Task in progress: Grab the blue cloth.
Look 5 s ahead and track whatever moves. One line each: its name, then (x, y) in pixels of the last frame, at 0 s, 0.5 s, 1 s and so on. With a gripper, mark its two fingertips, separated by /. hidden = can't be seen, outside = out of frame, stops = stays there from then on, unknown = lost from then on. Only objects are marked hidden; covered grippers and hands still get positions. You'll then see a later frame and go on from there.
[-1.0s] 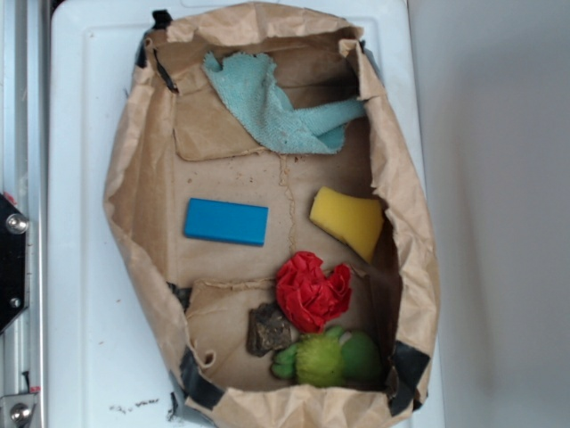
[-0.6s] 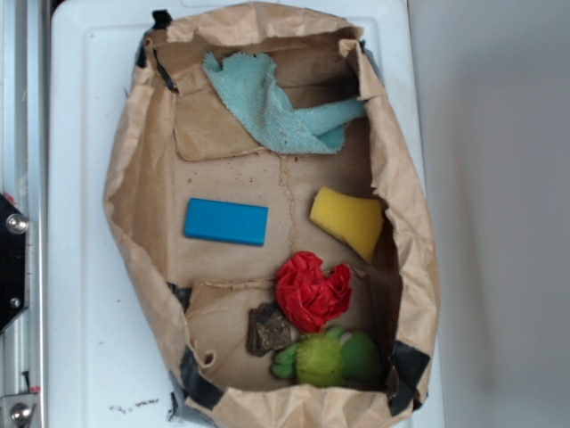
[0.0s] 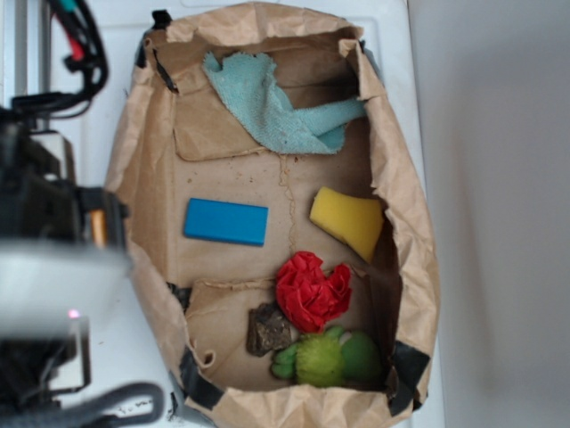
robot's right gripper: (86, 199)/(87, 333) (194, 174)/(203, 290) (257, 149)/(265, 251) (272, 141)/(280, 238) (273, 141)/(281, 237) (302, 124)/(302, 212) (314, 100)/(311, 184) (329, 86)/(325, 168) (328, 81)/(326, 162) (308, 87)/(303, 162) (305, 109)/(302, 148)

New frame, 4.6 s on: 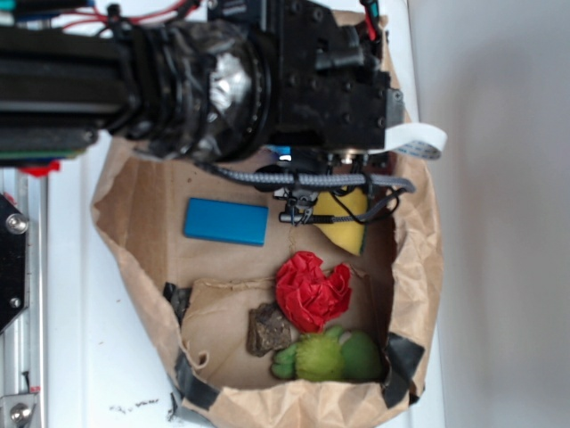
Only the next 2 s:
light blue cloth: (276, 109) hidden hidden (251, 136) (232, 158)
yellow sponge: (341, 216) (348, 219) (353, 220) stops
robot's right gripper: (307, 92)/(302, 160) (305, 112)/(302, 145) (294, 124)/(293, 147) (270, 144)/(268, 170) (264, 161)/(265, 190)

